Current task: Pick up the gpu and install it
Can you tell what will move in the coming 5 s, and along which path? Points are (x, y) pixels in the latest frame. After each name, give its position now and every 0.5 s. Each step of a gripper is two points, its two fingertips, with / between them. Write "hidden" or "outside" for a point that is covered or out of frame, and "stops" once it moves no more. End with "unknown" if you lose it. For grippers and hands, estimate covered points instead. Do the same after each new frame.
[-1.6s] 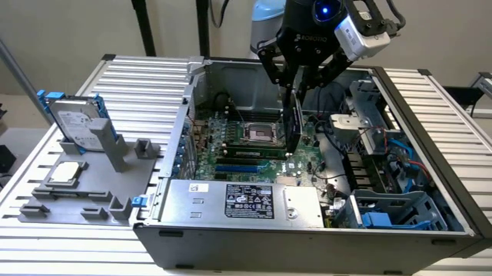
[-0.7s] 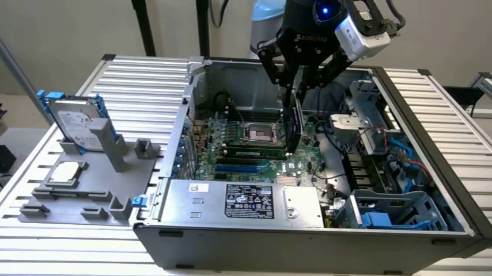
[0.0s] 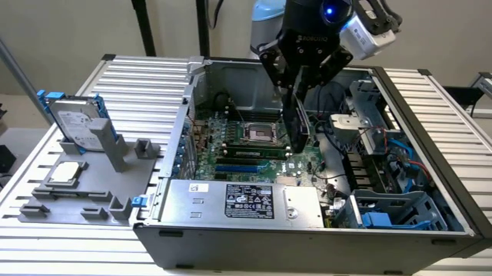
gripper: (297, 104)/(287, 104) (297, 104)/(287, 105) (297, 104)/(288, 106) (297, 104)/(288, 107) (296, 105)/(288, 108) (296, 107)/(288, 110) (295, 108)/(288, 112) (295, 110)/(289, 114) (294, 111)/(289, 116) stops

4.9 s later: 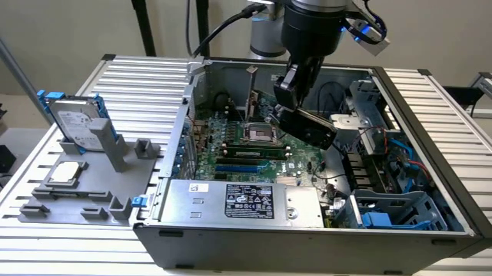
black graphics card: (290, 120) (290, 121) (289, 121) (289, 122) (286, 122) (277, 123) (269, 124) (268, 125) (265, 126) (260, 128) (256, 130)
gripper: (293, 113)/(289, 118) (293, 114)/(289, 119) (292, 115)/(290, 120) (292, 115)/(290, 121) (290, 115)/(289, 122) (279, 116)/(278, 123) (270, 118)/(269, 124) (269, 119)/(268, 125) (267, 120)/(267, 126) (262, 122)/(261, 129) (259, 124)/(258, 130)

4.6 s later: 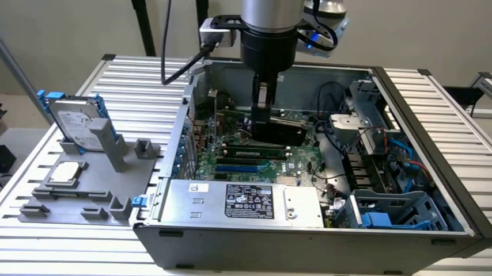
black graphics card: (259, 128) (256, 130) (252, 132) (249, 134) (246, 136) (243, 140) (239, 143) (236, 147) (235, 149) stops
gripper: (261, 122)/(261, 129) (258, 124)/(257, 131) (251, 127)/(250, 133) (249, 129)/(248, 136) (249, 131)/(248, 138) (246, 134)/(246, 140) (240, 137)/(239, 144) (238, 140)/(237, 147) (237, 143)/(237, 150) (237, 147)/(237, 153) (236, 149)/(236, 155)

